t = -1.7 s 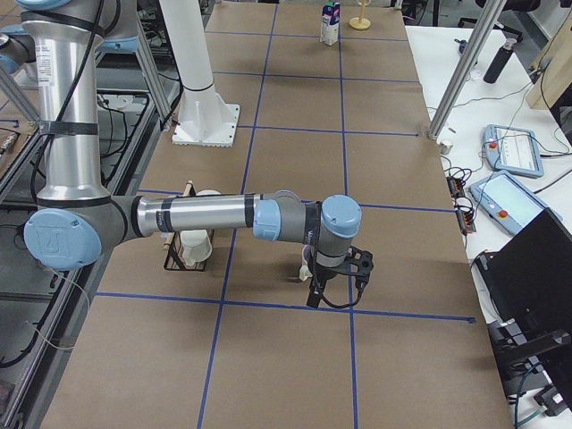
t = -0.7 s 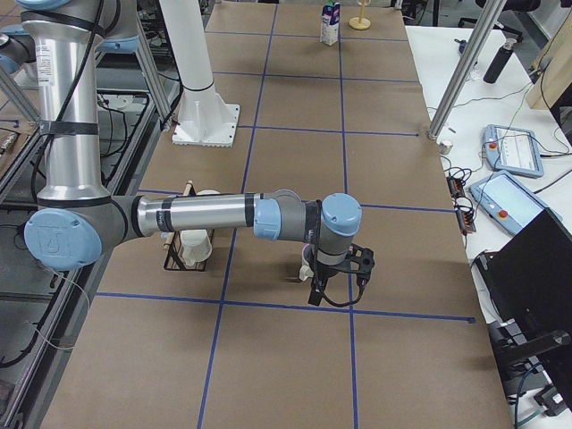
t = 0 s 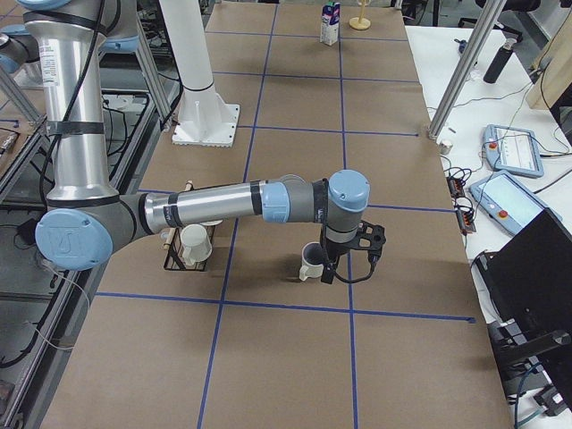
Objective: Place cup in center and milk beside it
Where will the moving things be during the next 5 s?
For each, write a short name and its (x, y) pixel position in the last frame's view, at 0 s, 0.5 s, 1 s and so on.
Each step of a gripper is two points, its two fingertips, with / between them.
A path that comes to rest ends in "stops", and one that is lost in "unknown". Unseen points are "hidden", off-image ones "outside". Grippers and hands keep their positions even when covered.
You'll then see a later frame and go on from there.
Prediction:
white mug with dark interior: (312, 262) (312, 262) (312, 262) (312, 262) (312, 262) (328, 236) (348, 203) (352, 160) (352, 121) (347, 124) (343, 127)
robot's right gripper: (334, 249)/(327, 278) (335, 239)/(332, 268) (325, 241)/(328, 268) (318, 255)/(320, 282) (315, 260)/(316, 280) (316, 258)/(316, 260) (346, 211)/(346, 212) (375, 152)/(375, 152) (352, 122)/(352, 123) (340, 125)/(340, 125) (342, 127)/(342, 128)

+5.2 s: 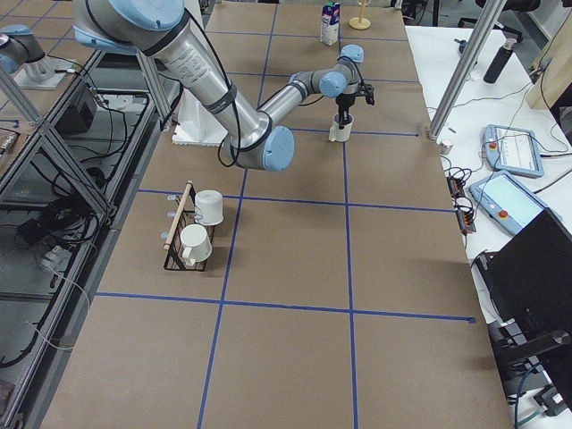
blue and white milk carton: (330, 24) (330, 24) (330, 24) (330, 24) (330, 24) (330, 24) (330, 24) (330, 24) (331, 25) (332, 26) (340, 32)
robot's left gripper: outside outside outside outside outside outside/(322, 3) outside/(325, 7) (333, 4)/(324, 11) (331, 7)/(325, 13) (332, 10)/(328, 13) (345, 8)/(341, 11)
robot's right gripper: (341, 126)/(341, 129) (347, 106)/(348, 120) (355, 119)/(355, 137) (362, 143)/(364, 163) (361, 146)/(364, 166) (360, 146)/(363, 166) stops

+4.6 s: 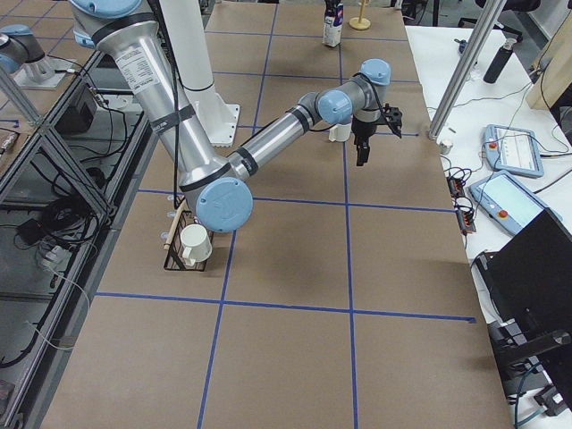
blue and white milk carton: (333, 26) (342, 34) (352, 42) (355, 56) (351, 75) (347, 94) (345, 101) stops
robot's left gripper: (334, 10)/(330, 14) (351, 6)/(347, 10) (359, 17)/(358, 21) (355, 44)/(355, 48) (349, 71)/(350, 77) (346, 87)/(347, 92) (344, 90)/(344, 96) (343, 83)/(344, 94) (348, 58)/(350, 66) (346, 21)/(344, 30) outside/(330, 4)
robot's right gripper: (357, 145)/(359, 165) (356, 146)/(359, 166) (355, 148)/(358, 167) (355, 150)/(357, 170) (353, 154)/(355, 173) (352, 155)/(355, 175) (352, 155)/(354, 175) (352, 154)/(355, 174) (357, 153)/(360, 174) (364, 172)/(367, 193) (369, 207)/(372, 231)

